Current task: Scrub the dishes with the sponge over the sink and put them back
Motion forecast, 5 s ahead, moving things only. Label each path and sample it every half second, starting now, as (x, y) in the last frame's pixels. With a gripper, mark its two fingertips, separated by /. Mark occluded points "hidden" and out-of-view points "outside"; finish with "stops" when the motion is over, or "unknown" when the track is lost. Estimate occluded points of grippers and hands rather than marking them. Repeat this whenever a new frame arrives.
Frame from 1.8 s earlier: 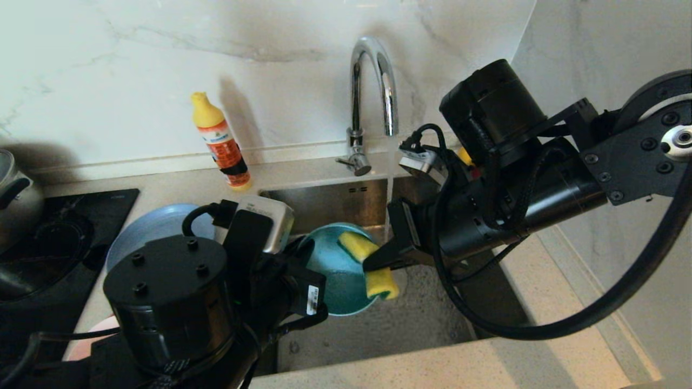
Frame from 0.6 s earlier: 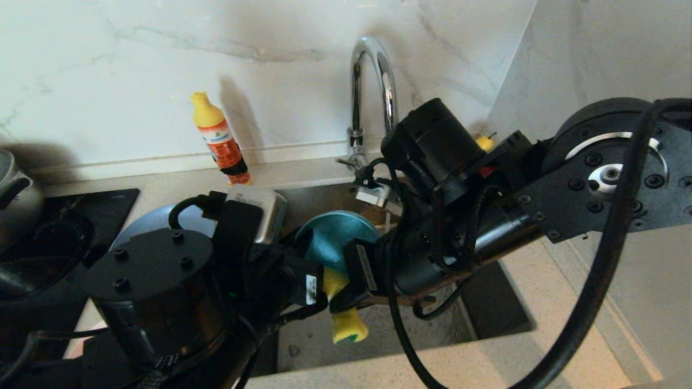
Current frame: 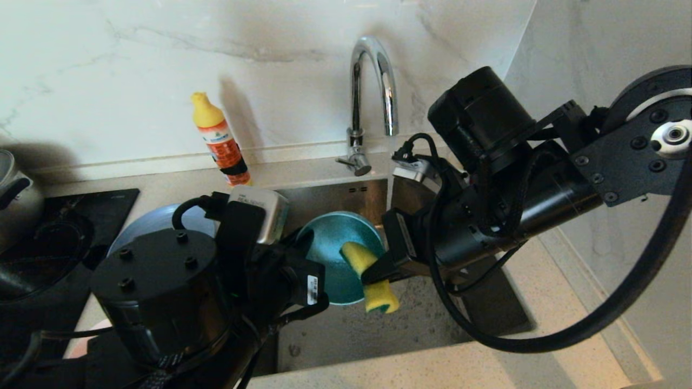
teal bowl: (338, 258) (337, 257) (336, 256) (351, 242) (371, 232) (377, 223) (385, 217) (361, 215) (336, 214) (298, 176) (255, 119)
yellow and green sponge: (371, 278) (380, 253) (389, 229) (461, 216) (538, 224) (541, 231) (537, 240) (538, 243) (539, 246) (531, 251) (519, 255)
robot's left gripper: (305, 233)/(307, 233) (300, 236)/(302, 236) (302, 231)/(303, 231) (319, 236)/(320, 236) (341, 231)/(342, 231) (350, 224)/(350, 224) (357, 218)/(358, 218) (354, 221)/(355, 221) (316, 218)/(317, 218) (266, 179)/(267, 179) (214, 114)/(215, 114)
robot's right gripper: (368, 278)/(369, 278) (366, 252)/(367, 252) (385, 230)/(386, 230) (465, 189)/(466, 190) (528, 224)/(529, 225) (532, 231)/(532, 232) (527, 240)/(528, 241) (529, 239)/(530, 240) (529, 247)/(530, 248) (526, 252)/(526, 252) (509, 254)/(510, 255)

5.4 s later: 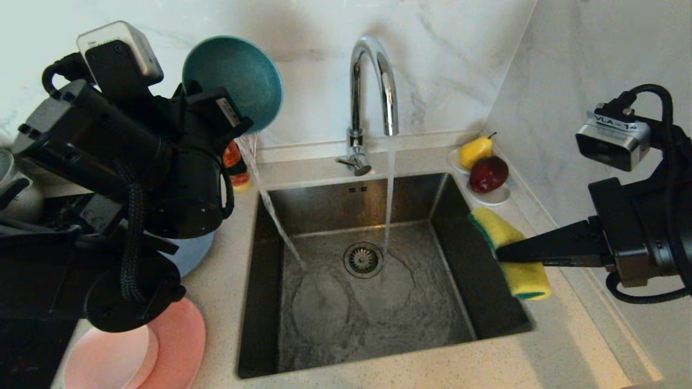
teal bowl: (232, 85) (241, 103) (261, 156) (199, 179) (113, 188) (54, 208) (24, 225) (38, 235) (48, 243) stops
yellow and green sponge: (511, 253) (514, 253) (529, 256) (537, 269) (534, 280) (529, 285) (525, 288) (525, 290) (524, 291) (526, 292) (528, 296)
robot's left gripper: (191, 89)/(193, 89) (189, 89)/(190, 89) (231, 161)/(232, 161) (183, 175)/(184, 175) (42, 200)/(43, 199) outside outside (14, 269)/(15, 268) (3, 280)/(23, 253) outside/(6, 220) (26, 309)/(27, 308)
robot's right gripper: (504, 253)/(504, 254) (504, 254)/(505, 254) (522, 256)/(523, 257) (528, 272)/(529, 272) (526, 282)/(527, 283) (522, 285)/(522, 285) (518, 288)/(519, 289) (517, 291)/(517, 291) (517, 291)/(517, 291) (517, 291)/(518, 291) (521, 295)/(521, 296)

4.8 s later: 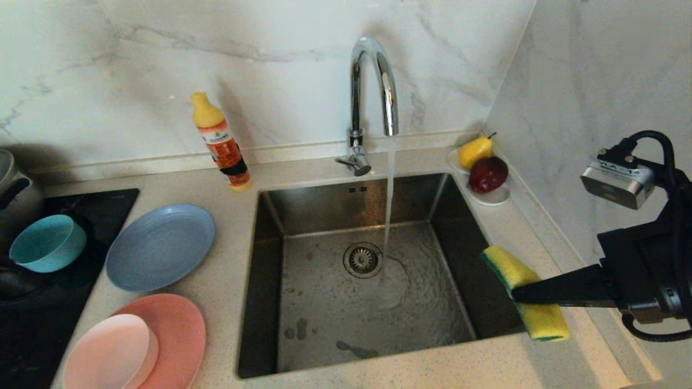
pink bowl: (110, 357) (110, 357) (110, 357) (110, 357) (116, 354) (115, 354) (104, 353) (101, 352) (102, 348) (106, 343) (112, 334)
pink plate: (138, 359) (138, 359) (138, 359) (138, 359) (138, 359) (138, 359) (125, 360) (119, 360) (117, 360) (113, 361) (118, 354)
yellow and green sponge: (528, 294) (530, 299) (528, 303) stops
robot's left gripper: (7, 269)/(9, 268) (54, 357)/(54, 356) (51, 374)/(91, 351) (54, 382)/(112, 346) (78, 371)/(136, 329) (86, 371)/(143, 328) (72, 367)/(134, 326) (68, 368)/(131, 327) (72, 367)/(133, 324) (70, 364)/(130, 321) (93, 343)/(110, 330)
robot's right gripper: (519, 293)/(520, 293) (521, 298)/(522, 299) (519, 304)/(520, 305) stops

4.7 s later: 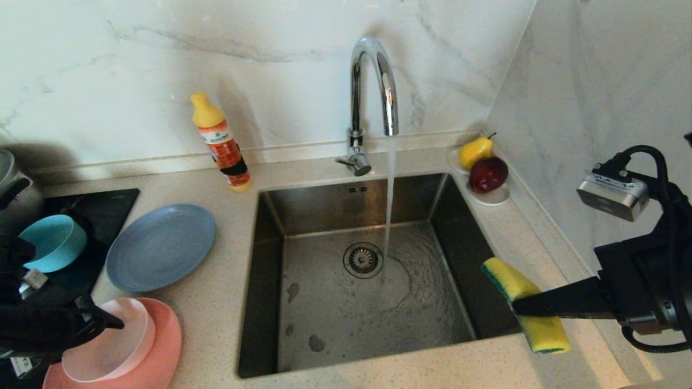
pink bowl: (108, 340) (115, 328) (122, 316) (107, 285) (114, 254) (226, 239) (307, 233) (367, 230) (384, 231) (385, 223) (379, 222)
pink plate: (111, 362) (125, 347) (138, 333) stops
blue plate: (160, 247) (165, 234) (169, 221) stops
yellow and green sponge: (528, 305) (527, 306) (527, 308) (527, 307) (530, 305) (538, 307) (544, 303) (550, 295) (553, 291) (550, 291) (547, 295)
robot's left gripper: (81, 354)/(119, 325) (103, 342)/(103, 342) (98, 339)/(99, 338) (70, 317)/(71, 316) (87, 273)/(88, 272) (199, 247)/(199, 246) (302, 246)/(302, 246) (341, 239)/(341, 239) (356, 241)/(356, 240) (358, 232)/(358, 231) (356, 233)/(356, 232)
robot's right gripper: (519, 305)/(520, 306) (521, 307)/(522, 308) (519, 308)/(519, 309) (518, 309)/(519, 310) (521, 305)/(521, 306) (529, 306)/(530, 306) (535, 306)/(536, 306) (540, 295)/(541, 296) (544, 292)/(545, 292) (539, 291)/(540, 292) (538, 296)/(538, 296)

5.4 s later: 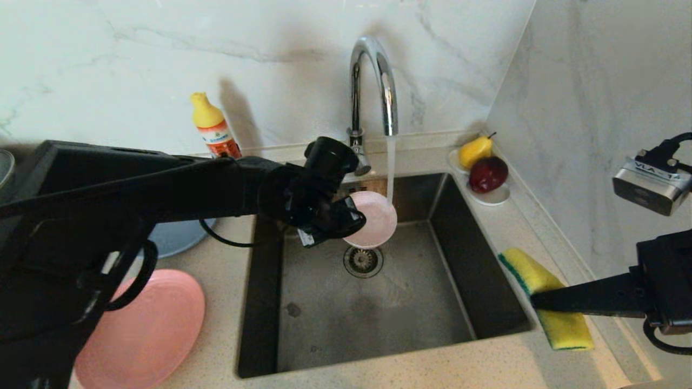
pink bowl: (367, 220) (318, 185) (289, 151) (290, 120) (268, 89) (260, 83) (268, 193) (282, 240) (301, 255) (320, 270) (327, 281)
yellow and green sponge: (547, 299) (548, 297) (544, 295) (534, 293) (529, 295) (528, 295) (538, 306) (498, 321) (443, 334) (389, 347) (372, 325)
robot's left gripper: (338, 229)/(339, 228) (274, 197)/(275, 197) (249, 157)/(250, 157) (259, 125)/(260, 125) (242, 97)/(243, 97) (232, 92)/(233, 92) (244, 193)/(245, 193) (256, 297)/(257, 297) (278, 278)/(279, 278) (287, 260)/(288, 260) (293, 268)/(293, 268)
robot's right gripper: (538, 299)/(538, 299) (538, 300)/(539, 300) (534, 298)/(534, 298) (524, 292)/(524, 292) (519, 294)/(520, 294) (518, 296)/(518, 296) (528, 304)/(528, 304) (494, 321)/(495, 322) (421, 331)/(422, 331) (379, 345)/(380, 345) (361, 320)/(362, 320)

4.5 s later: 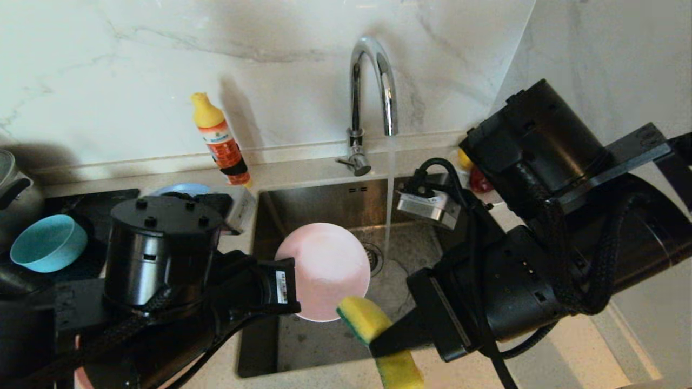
pink bowl: (321, 271) (327, 282) (333, 293) (335, 297) (337, 305) (339, 305) (339, 293) stops
yellow and green sponge: (385, 348) (371, 323) (358, 298) (355, 287) (359, 282) (364, 283) (363, 305) (344, 334) (347, 335) (362, 325) (375, 289)
robot's left gripper: (288, 261)/(288, 261) (293, 267)/(294, 267) (297, 275)/(298, 275) (299, 278)/(300, 278) (301, 284)/(302, 284) (304, 283)/(304, 283) (302, 272)/(303, 272) stops
robot's right gripper: (377, 345)/(378, 345) (361, 319)/(362, 319) (353, 297)/(354, 297) (354, 284)/(355, 284) (356, 274)/(357, 274) (363, 278)/(365, 279) (360, 303)/(361, 303) (338, 338)/(339, 338) (328, 342)/(329, 342) (355, 326)/(356, 326) (371, 288)/(372, 288)

